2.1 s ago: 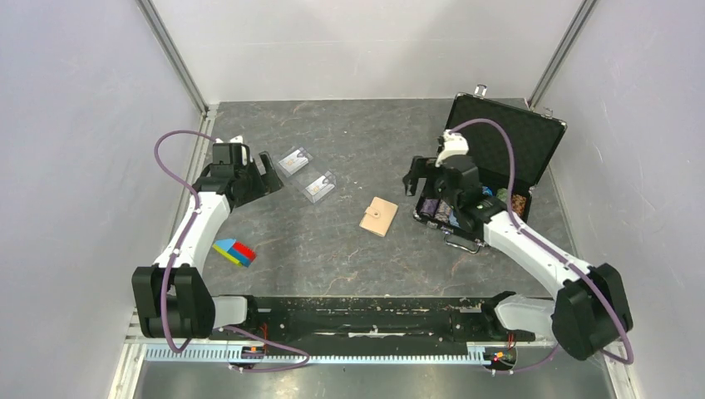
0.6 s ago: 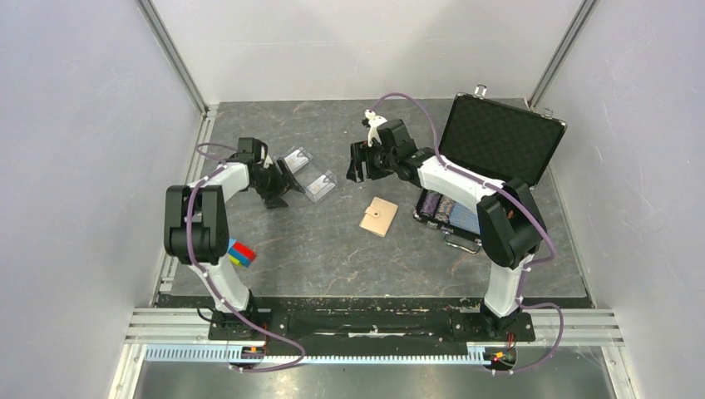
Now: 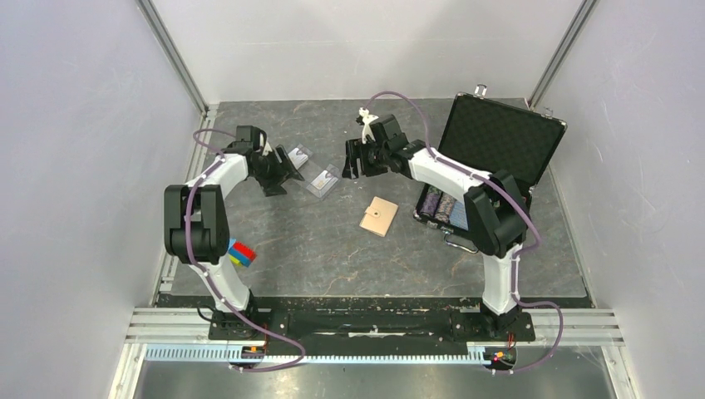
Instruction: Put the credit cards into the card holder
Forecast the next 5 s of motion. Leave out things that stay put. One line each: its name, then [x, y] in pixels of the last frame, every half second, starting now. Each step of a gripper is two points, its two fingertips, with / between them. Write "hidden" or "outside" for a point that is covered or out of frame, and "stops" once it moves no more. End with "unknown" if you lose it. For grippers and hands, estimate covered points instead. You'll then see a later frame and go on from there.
credit card in clear sleeve: [295, 159] [295, 159] [292, 169] [289, 187] [289, 193] [293, 201] [296, 213] [297, 219] [299, 221] [298, 217] [290, 204]
credit card in clear sleeve: [323, 181] [322, 183] [323, 187] [324, 196] [325, 200] [324, 202] [326, 194] [326, 190] [327, 191] stops
robot's left gripper: [286, 191]/[302, 179] [285, 190]/[302, 179] [282, 198]/[301, 187] [279, 200]/[299, 189] [284, 211]/[302, 199] [295, 198]/[311, 186] [288, 194]/[308, 184] [268, 211]/[292, 202] [271, 231]/[293, 222] [282, 220]/[292, 217] [270, 196]/[286, 191]
robot's right gripper: [344, 175]/[362, 172] [330, 169]/[347, 170] [331, 176]/[335, 176] [332, 184]/[344, 180] [318, 181]/[333, 177] [314, 220]/[324, 218] [307, 213]/[320, 210] [324, 174]/[342, 164] [329, 183]/[337, 179] [338, 189]/[341, 188] [327, 195]/[341, 194]

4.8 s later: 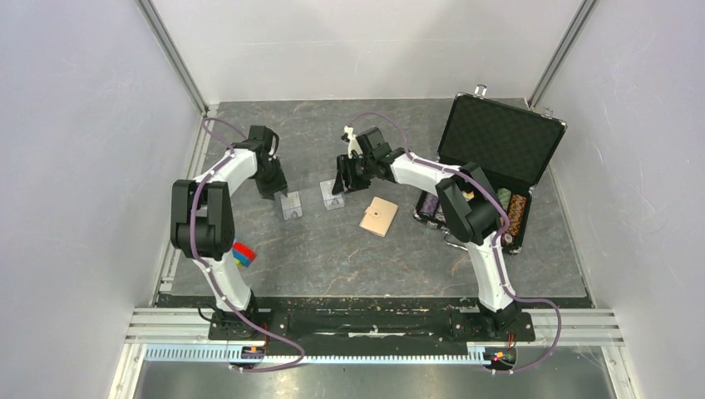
tan card holder: [379, 216] [379, 216] [379, 216] [379, 216] [376, 210] [375, 200] [379, 194] stops
robot's left gripper: [277, 198]/[286, 195] [262, 195]/[286, 188] [322, 193]/[345, 191] [360, 206]/[377, 206] [363, 207]/[370, 206] [355, 196]/[373, 194] [363, 192]/[381, 191] [368, 200]/[377, 201] [354, 201]/[363, 201] [358, 202]/[367, 202] [352, 196]/[366, 194]
robot's right gripper: [333, 193]/[342, 192] [342, 187]/[362, 185] [378, 215]/[399, 217] [385, 224]/[401, 227] [381, 210]/[385, 211] [383, 198]/[383, 198] [386, 193]/[386, 193] stops

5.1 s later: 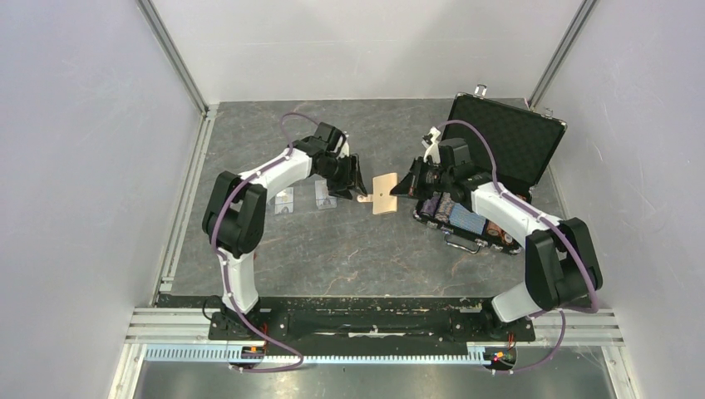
tan card holder: [384, 194] [384, 191] [380, 192] [359, 194] [363, 204] [371, 214] [372, 222] [378, 221] [374, 217] [376, 225] [376, 212]
robot's left gripper: [352, 197]/[365, 193] [361, 194]/[369, 191] [367, 191]/[367, 191] [359, 175]/[359, 175] [366, 187]/[366, 187] [377, 190]/[377, 190] [375, 191]/[375, 191] [375, 190]/[375, 190] [377, 188]/[377, 188] [381, 186]/[381, 186] [371, 168]/[378, 172]
robot's right gripper: [392, 193]/[392, 193] [391, 189]/[391, 189] [392, 191]/[393, 191] [388, 178]/[406, 176] [378, 170]/[389, 160] [373, 188]/[374, 180] [376, 200]/[377, 192] [372, 216]/[373, 207] [369, 222]/[374, 210] [374, 214]/[374, 214] [373, 204]/[373, 204]

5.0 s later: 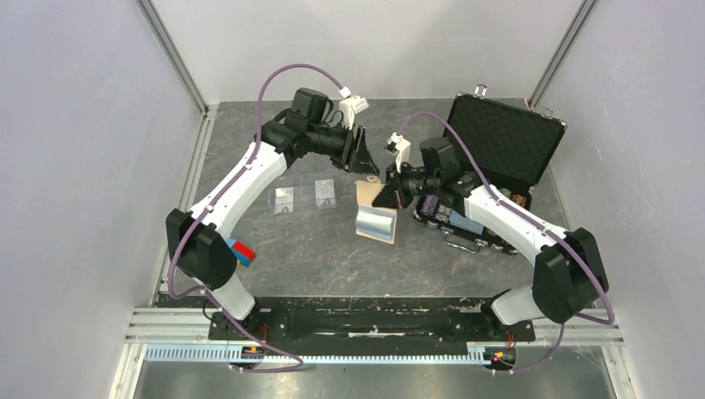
tan card holder: [376, 212] [379, 190] [380, 183] [379, 182] [379, 184] [379, 186] [377, 189] [374, 193] [372, 194] stops
robot's left gripper: [370, 167]/[378, 172] [346, 173]/[357, 170] [360, 182]/[368, 180] [358, 190]/[367, 188] [361, 185]/[370, 185] [363, 184]/[374, 184] [373, 169]/[379, 168] [371, 177]/[374, 177] [359, 176]/[370, 179] [364, 181]/[371, 182] [367, 181]/[367, 181]
robot's right gripper: [373, 203]/[373, 203] [382, 176]/[382, 176] [379, 174]/[379, 174] [378, 173]/[378, 173] [379, 175]/[379, 175] [379, 177]/[379, 177] [378, 179]/[378, 179] [374, 182]/[374, 182] [373, 183]/[373, 183] [372, 184]/[372, 184] [373, 179]/[378, 183]

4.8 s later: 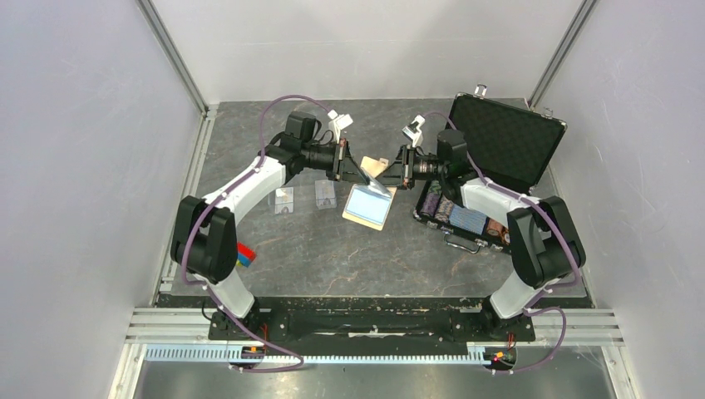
tan card holder: [369, 194] [364, 196] [361, 201] [362, 204] [371, 221] [370, 236] [375, 248] [375, 248] [376, 248] stops
robot's left gripper: [369, 182]/[369, 182] [363, 185]/[363, 185] [362, 190]/[362, 190] [358, 195]/[364, 193] [339, 181]/[357, 181] [331, 185]/[351, 185] [328, 190]/[348, 190] [320, 195]/[342, 196] [318, 200]/[340, 200] [309, 195]/[331, 191] [313, 198]/[332, 192]
robot's right gripper: [372, 184]/[372, 184] [378, 181]/[385, 183] [369, 195]/[375, 192] [369, 197]/[369, 197] [376, 213]/[376, 213] [375, 229]/[375, 229] [376, 234]/[390, 248] [394, 226]/[416, 240] [360, 199]/[370, 199] [377, 230]/[384, 229] [367, 216]/[377, 214]

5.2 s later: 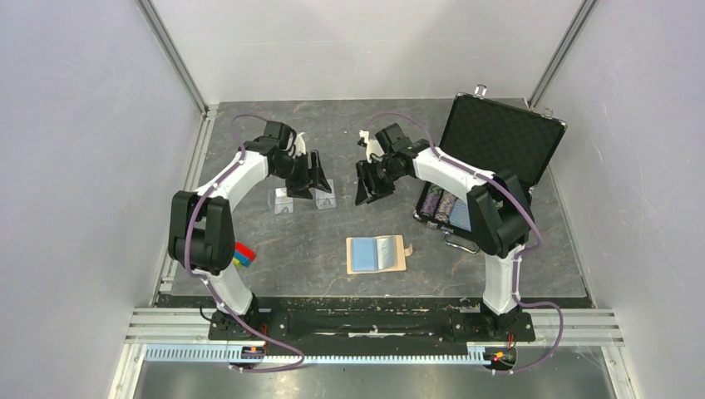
credit card in clear sleeve: [325, 194] [325, 194] [325, 192] [333, 197] stops
robot's left gripper: [313, 196]/[330, 190] [311, 197]/[322, 192] [317, 195]/[328, 191] [326, 205]/[339, 200] [319, 207]/[333, 202] [323, 206]/[329, 204] [327, 204]/[328, 204] [326, 203]/[329, 202] [328, 202]/[330, 202] [331, 198]/[333, 197] [336, 192]/[338, 192]
robot's right gripper: [357, 204]/[366, 202] [334, 189]/[343, 190] [335, 185]/[345, 188] [346, 196]/[356, 199] stops

